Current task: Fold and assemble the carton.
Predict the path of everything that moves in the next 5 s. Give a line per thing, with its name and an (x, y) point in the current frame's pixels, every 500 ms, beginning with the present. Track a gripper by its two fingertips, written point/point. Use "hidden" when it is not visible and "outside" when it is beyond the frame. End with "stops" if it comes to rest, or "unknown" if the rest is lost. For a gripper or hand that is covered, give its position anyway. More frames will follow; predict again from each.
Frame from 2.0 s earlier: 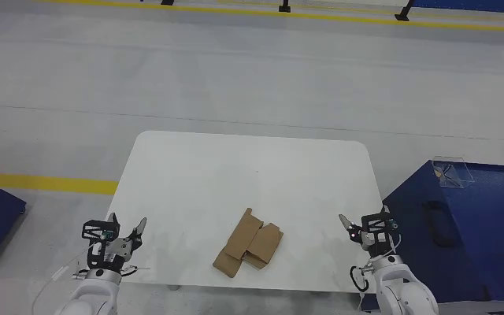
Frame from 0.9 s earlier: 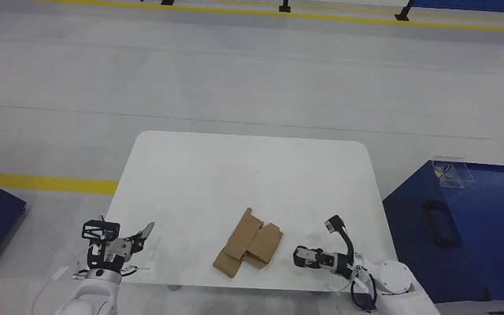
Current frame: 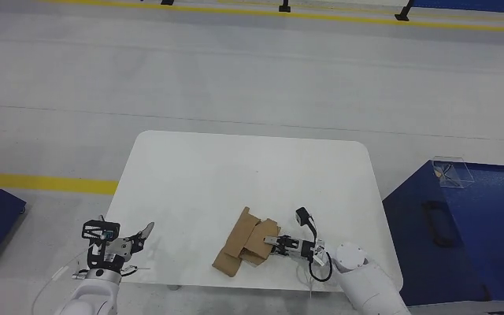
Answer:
brown cardboard carton: (246, 241) (267, 195) (263, 187) (264, 187) (276, 193) (332, 154) (282, 139) (276, 178) (252, 192) (271, 166) (280, 160)
robot's right gripper: (263, 239)/(264, 241) (283, 200)/(283, 200) (289, 197)/(289, 196) (289, 197)/(289, 196) (306, 202)/(305, 202) (328, 169)/(328, 169) (266, 163)/(266, 163) (318, 177)/(317, 178) (267, 204)/(266, 203) (284, 187)/(284, 186) (309, 170)/(310, 169)

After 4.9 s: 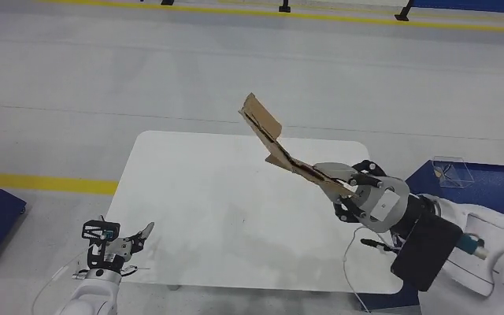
brown cardboard carton: (288, 150) (245, 197) (254, 213) (265, 195) (263, 192) (296, 182) (304, 186) (276, 206) (247, 225) (243, 229) (223, 253)
robot's left gripper: (102, 218)/(154, 224) (103, 218)/(154, 224) (103, 218)/(154, 224) (102, 218)/(154, 224) (102, 218)/(154, 224) (103, 218)/(154, 224) (102, 218)/(154, 224) (102, 218)/(154, 224) (103, 218)/(154, 224) (102, 219)/(154, 225) (158, 232)/(167, 229)
robot's right gripper: (309, 171)/(310, 170) (275, 214)/(275, 214) (286, 229)/(286, 229) (317, 198)/(317, 197) (280, 216)/(280, 215) (312, 198)/(311, 198) (297, 201)/(296, 201) (284, 201)/(283, 202) (267, 240)/(266, 240) (262, 236)/(262, 236) (240, 254)/(240, 254)

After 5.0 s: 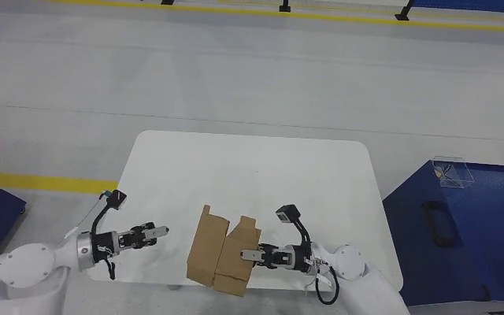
brown cardboard carton: (223, 253) (204, 265) (198, 265) (205, 226) (225, 216) (227, 223) (229, 230) (224, 249) (219, 267) (216, 281) (222, 279)
robot's left gripper: (158, 232)/(167, 229) (188, 258)/(185, 261) (192, 264)/(192, 264) (197, 227)/(197, 227) (214, 212)/(214, 212) (217, 212)/(214, 211) (164, 197)/(122, 191) (198, 210)/(160, 200) (218, 249)/(197, 225) (220, 255)/(199, 228) (197, 242)/(195, 235)
robot's right gripper: (240, 254)/(240, 254) (222, 265)/(222, 265) (219, 265)/(218, 265) (254, 243)/(236, 228) (250, 258)/(240, 225) (231, 242)/(231, 242) (236, 241)/(236, 241) (224, 277)/(224, 277) (224, 281)/(224, 280) (227, 273)/(227, 273) (240, 267)/(240, 267)

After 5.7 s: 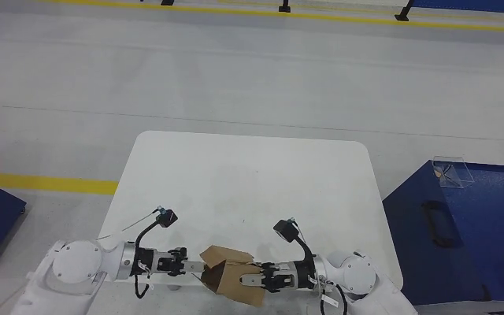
brown cardboard carton: (231, 275) (232, 276) (233, 278) (233, 278) (229, 274) (213, 269) (209, 253) (212, 238) stops
robot's left gripper: (188, 260)/(204, 267) (196, 265)/(217, 272) (195, 262)/(215, 269) (203, 265)/(223, 272) (206, 266)/(224, 272) (218, 263)/(219, 263) (218, 257)/(218, 256) (223, 251)/(223, 250) (227, 254)/(227, 254) (226, 248)/(226, 247) (227, 244)/(227, 244)
robot's right gripper: (239, 280)/(239, 280) (238, 281)/(238, 281) (237, 284)/(237, 284) (243, 276)/(243, 276) (239, 278)/(239, 278) (243, 271)/(241, 267) (282, 248)/(264, 230) (262, 235)/(264, 222) (229, 256)/(242, 244) (239, 248)/(245, 234) (237, 251)/(244, 235)

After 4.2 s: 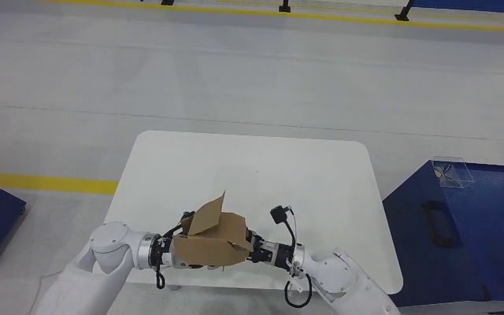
brown cardboard carton: (213, 235) (212, 230) (214, 239) (216, 249) (214, 237) (213, 229) (211, 229) (220, 243) (220, 246) (219, 242) (218, 238)
robot's left gripper: (227, 253)/(227, 253) (226, 244)/(226, 244) (227, 246)/(227, 246) (229, 264)/(229, 264) (226, 250)/(226, 250) (227, 244)/(227, 243) (225, 247)/(225, 246) (232, 258)/(232, 257) (233, 262)/(233, 261) (236, 260)/(236, 259) (234, 250)/(234, 250)
robot's right gripper: (231, 249)/(241, 238) (237, 254)/(243, 237) (246, 243)/(252, 230) (246, 237)/(254, 227) (250, 244)/(255, 231) (232, 260)/(239, 243) (250, 244)/(256, 231) (252, 241)/(257, 226) (236, 244)/(244, 231) (238, 245)/(245, 232) (255, 234)/(258, 223)

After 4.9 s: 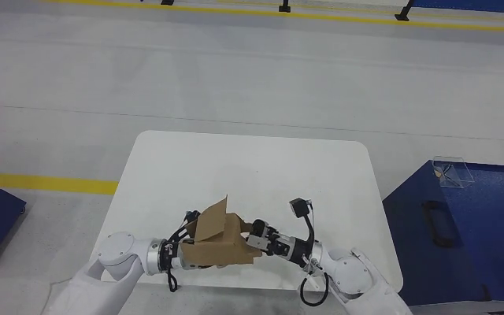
brown cardboard carton: (218, 238) (219, 240) (219, 243) (221, 246) (222, 243) (221, 236) (221, 233) (218, 232) (219, 232) (218, 230) (212, 221)
robot's left gripper: (234, 251)/(234, 250) (234, 252)/(234, 251) (233, 253)/(233, 253) (236, 255)/(236, 255) (236, 252)/(236, 251) (237, 249)/(237, 249) (237, 251)/(237, 250) (233, 246)/(233, 245) (236, 249)/(236, 248) (234, 246)/(234, 246) (232, 238)/(232, 237)
robot's right gripper: (248, 240)/(251, 228) (258, 223)/(266, 219) (255, 222)/(263, 218) (241, 234)/(250, 228) (245, 228)/(253, 224) (249, 222)/(253, 219) (237, 228)/(245, 222) (252, 223)/(256, 218) (242, 225)/(252, 224) (237, 223)/(248, 223) (253, 220)/(255, 217)

